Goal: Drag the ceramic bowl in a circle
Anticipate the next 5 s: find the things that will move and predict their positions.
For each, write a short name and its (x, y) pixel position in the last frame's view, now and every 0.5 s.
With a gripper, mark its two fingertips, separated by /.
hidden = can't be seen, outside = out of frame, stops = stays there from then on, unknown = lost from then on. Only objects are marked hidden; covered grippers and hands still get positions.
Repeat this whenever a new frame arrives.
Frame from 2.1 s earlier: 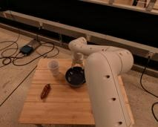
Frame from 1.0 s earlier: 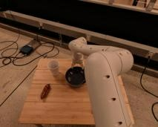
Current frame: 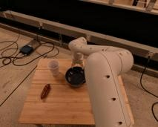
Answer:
dark ceramic bowl: (76, 77) (76, 77) (76, 77) (76, 77) (76, 77) (76, 77) (76, 77) (75, 79) (76, 83) (80, 87) (83, 86)
robot's right gripper: (72, 69)/(84, 69) (72, 69)/(84, 69) (72, 69)/(83, 69) (68, 70)/(80, 70) (63, 76)/(75, 75) (62, 81)/(74, 79) (65, 82)/(69, 81) (64, 83)/(68, 83) (62, 85)/(66, 85) (67, 90)/(71, 90) (75, 85)/(79, 86)

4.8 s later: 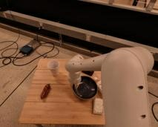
dark ceramic bowl: (85, 88) (80, 84) (75, 81) (72, 79) (79, 86) (89, 85) (86, 78) (79, 74) (79, 79) (79, 84) (84, 82)
long white packet: (101, 87) hidden hidden hidden (104, 89) (104, 89) hidden hidden hidden (104, 89) hidden
robot's right gripper: (72, 89)/(76, 89) (75, 80)/(79, 80) (66, 75)/(70, 75) (59, 81)/(63, 81) (65, 88)/(69, 88) (75, 86)/(79, 86) (75, 77)/(78, 77) (66, 75)/(70, 74) (61, 81)/(65, 80) (65, 87)/(69, 87) (72, 83)/(76, 83)

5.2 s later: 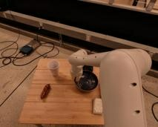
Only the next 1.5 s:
robot's right gripper: (73, 82)/(77, 82) (69, 80)/(80, 81) (67, 79)/(82, 79) (68, 78)/(83, 77)

